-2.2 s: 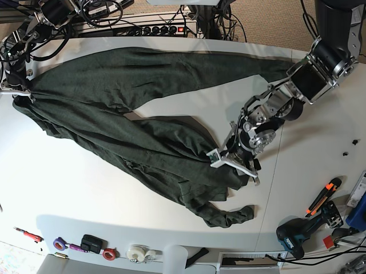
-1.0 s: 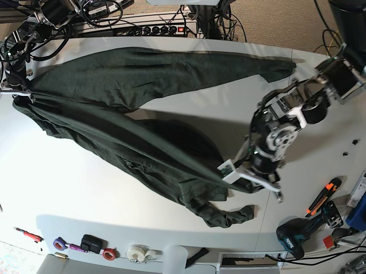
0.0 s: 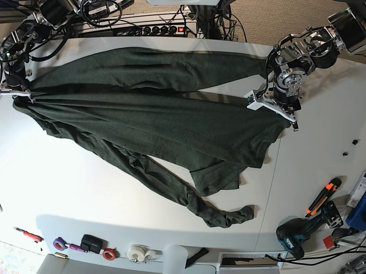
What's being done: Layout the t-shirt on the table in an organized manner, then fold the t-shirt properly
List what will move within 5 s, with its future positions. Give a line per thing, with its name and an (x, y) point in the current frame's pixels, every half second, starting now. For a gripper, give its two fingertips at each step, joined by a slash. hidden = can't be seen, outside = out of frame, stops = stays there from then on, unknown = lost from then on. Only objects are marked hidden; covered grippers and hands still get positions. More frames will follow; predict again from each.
dark green long-sleeved t-shirt: (154, 118) (146, 116) stops
robot's left gripper: (282, 117)/(281, 116) (275, 109)/(275, 108) (265, 112)/(264, 111) (238, 112)/(238, 111) (229, 139)/(229, 138) (212, 144)/(211, 143) (213, 136)/(212, 135) (210, 133)/(208, 130) (201, 188)/(192, 178) (200, 198)/(190, 191) (205, 190)/(195, 183)
robot's right gripper: (25, 100)/(24, 98) (19, 101)/(18, 100) (30, 102)/(24, 97) (16, 106)/(9, 101) (13, 118)/(6, 112) (45, 141)/(30, 138) (69, 139)/(54, 136) (61, 135)/(59, 135) (63, 136)/(62, 136) stops

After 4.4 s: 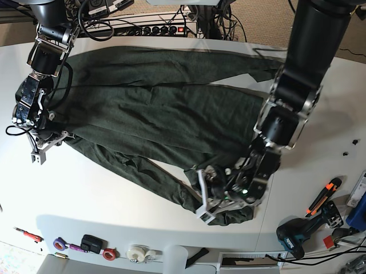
dark green long-sleeved t-shirt: (147, 117) (148, 118) (148, 119) (150, 120) (155, 126) (154, 128) (152, 130) (151, 132) (150, 127) stops
robot's left gripper: (206, 195)/(196, 188) (203, 196)/(194, 188) (199, 184)/(198, 183) (231, 202)/(230, 201) (255, 202)/(254, 201) (263, 207)/(262, 206) (263, 198)/(262, 198) (262, 203)/(261, 203) (262, 173)/(261, 173) (257, 172)/(246, 171) (268, 204)/(256, 203)
robot's right gripper: (65, 137)/(63, 137) (64, 137)/(63, 137) (64, 137)/(63, 137) (61, 137)/(60, 137) (50, 137)/(49, 137) (41, 154)/(40, 154) (35, 166)/(34, 165) (25, 163)/(23, 162) (25, 160)/(24, 160) (28, 154)/(27, 153) (28, 154)/(27, 153)

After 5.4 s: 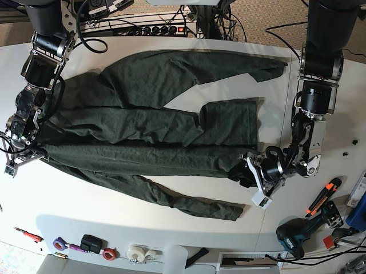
dark green long-sleeved t-shirt: (149, 126) (149, 126) (149, 126) (149, 126) (149, 126) (148, 124) (148, 124) (149, 128) (152, 133) stops
robot's left gripper: (242, 185)/(232, 179) (254, 180)/(243, 173) (257, 182)/(246, 176) (248, 179)/(247, 179) (247, 176)/(246, 175) (237, 143)/(236, 143) (237, 146)/(237, 146) (247, 197)/(246, 197) (252, 222)/(251, 222) (259, 221)/(258, 221) (269, 218)/(251, 213)
robot's right gripper: (28, 154)/(27, 153) (28, 154)/(27, 153) (28, 154)/(27, 153) (28, 154)/(27, 153) (28, 154)/(26, 154) (28, 155)/(26, 154) (28, 154)/(26, 154) (25, 163)/(24, 162) (20, 178)/(18, 177) (20, 179)/(18, 178) (23, 182)/(11, 175)

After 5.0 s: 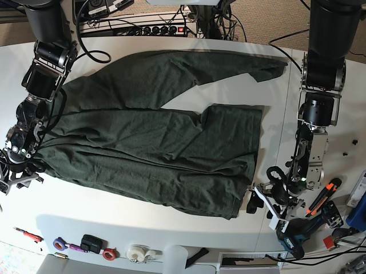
robot's left gripper: (269, 218)/(251, 213) (260, 214)/(253, 210) (232, 156)/(231, 156) (219, 163)/(219, 162) (225, 150)/(224, 150) (235, 137)/(235, 136) (243, 138)/(242, 137) (244, 128)/(244, 128) (249, 128)/(248, 127) (262, 125)/(262, 124) (266, 125)/(265, 124)
robot's right gripper: (23, 182)/(11, 175) (5, 176)/(2, 175) (18, 117)/(18, 117) (28, 111)/(28, 111) (26, 115)/(25, 115) (32, 105)/(32, 105) (48, 120)/(48, 120) (41, 111)/(41, 111) (35, 103)/(34, 103) (36, 95)/(36, 95) (40, 88)/(39, 88)

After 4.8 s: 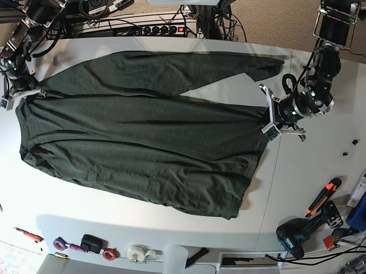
robot's left gripper: (264, 125)/(263, 124) (277, 119)/(277, 119) (282, 116)/(280, 114) (285, 132)/(271, 122) (288, 100)/(278, 91) (291, 79)/(281, 71) (302, 91)/(290, 84) (321, 139)/(316, 135) (325, 146)/(320, 143) (318, 142)/(313, 140) (301, 101)/(297, 99)
robot's right gripper: (38, 94)/(38, 94) (42, 80)/(42, 80) (42, 80)/(42, 80) (46, 81)/(37, 79) (46, 81)/(37, 79) (46, 82)/(37, 80) (46, 83)/(37, 80) (46, 83)/(37, 81) (45, 86)/(36, 83) (42, 89)/(33, 87) (41, 95)/(32, 92)

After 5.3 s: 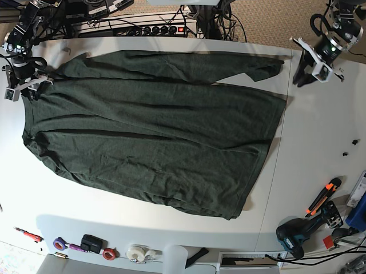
robot's left gripper: (300, 87)/(296, 84) (299, 65)/(290, 55) (297, 75)/(289, 64) (277, 76)/(269, 65) (263, 62)/(262, 60) (243, 53)/(242, 51) (231, 46)/(230, 44) stops
robot's right gripper: (41, 95)/(31, 92) (41, 95)/(32, 92) (41, 94)/(32, 92) (41, 94)/(32, 92) (41, 94)/(32, 92) (41, 94)/(32, 91) (50, 87)/(40, 85) (51, 88)/(41, 89) (55, 68)/(49, 64) (68, 64)/(65, 58) (71, 69)/(70, 66)

